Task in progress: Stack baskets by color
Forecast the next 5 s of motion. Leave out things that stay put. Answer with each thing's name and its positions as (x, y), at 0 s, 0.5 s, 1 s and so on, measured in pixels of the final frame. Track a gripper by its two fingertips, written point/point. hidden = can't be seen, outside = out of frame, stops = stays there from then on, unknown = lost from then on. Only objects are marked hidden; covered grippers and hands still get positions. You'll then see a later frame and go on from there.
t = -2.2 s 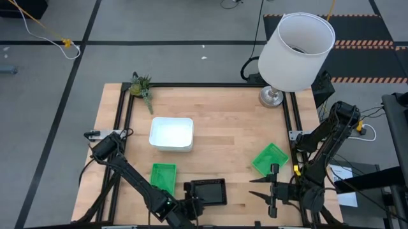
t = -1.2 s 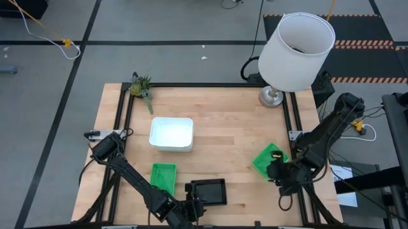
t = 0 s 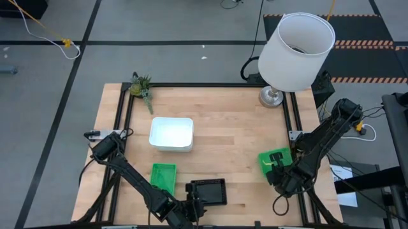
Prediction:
green plastic basket: (276, 162) (266, 168) (256, 174) (254, 174) (254, 174) (253, 174) (253, 174) (252, 172) (251, 168) (241, 166) (214, 177)
robot's left gripper: (207, 202)/(207, 210) (210, 204)/(210, 212) (223, 201)/(222, 210) (237, 182)/(232, 195) (242, 178)/(238, 186) (242, 176)/(239, 184) (242, 176)/(239, 181) (241, 177)/(240, 180) (240, 178)/(240, 178) (234, 174)/(233, 175) (205, 192)/(204, 193)
robot's right gripper: (273, 176)/(272, 176) (261, 186)/(260, 186) (260, 187)/(260, 187) (259, 186)/(259, 186) (258, 185)/(258, 185) (258, 185)/(258, 185) (257, 185)/(257, 185) (255, 184)/(255, 184) (251, 189)/(248, 182) (252, 180)/(249, 168) (253, 171)/(252, 159)

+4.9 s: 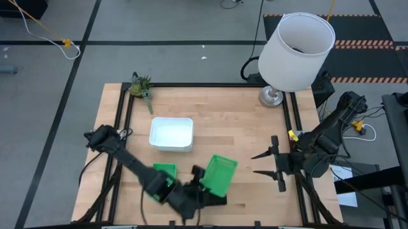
green plastic basket: (219, 176) (193, 181) (178, 181) (168, 182) (162, 181) stops
robot's left gripper: (211, 190)/(211, 190) (188, 197)/(188, 197) (173, 198)/(173, 198) (163, 198)/(163, 198) (157, 198)/(157, 198) (157, 195)/(157, 195) (157, 194)/(157, 194) (157, 193)/(157, 195) (158, 191)/(159, 197) (168, 183)/(169, 189) (174, 161)/(174, 163)

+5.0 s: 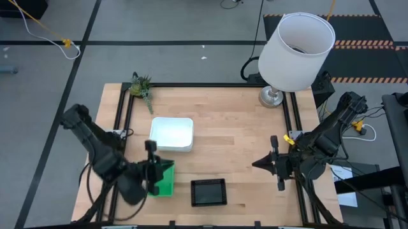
robot's left gripper: (174, 161)/(174, 163) (187, 141)/(187, 142) (181, 132)/(181, 132) (176, 134)/(176, 134) (172, 136)/(172, 136) (169, 136)/(169, 137) stops
robot's right gripper: (253, 164)/(252, 164) (252, 143)/(252, 143) (249, 138)/(249, 137) (246, 134)/(246, 134) (246, 136)/(246, 136) (246, 136)/(246, 136) (246, 136)/(246, 136) (247, 135)/(247, 135) (251, 134)/(251, 134) (255, 135)/(255, 134) (256, 134)/(256, 134)

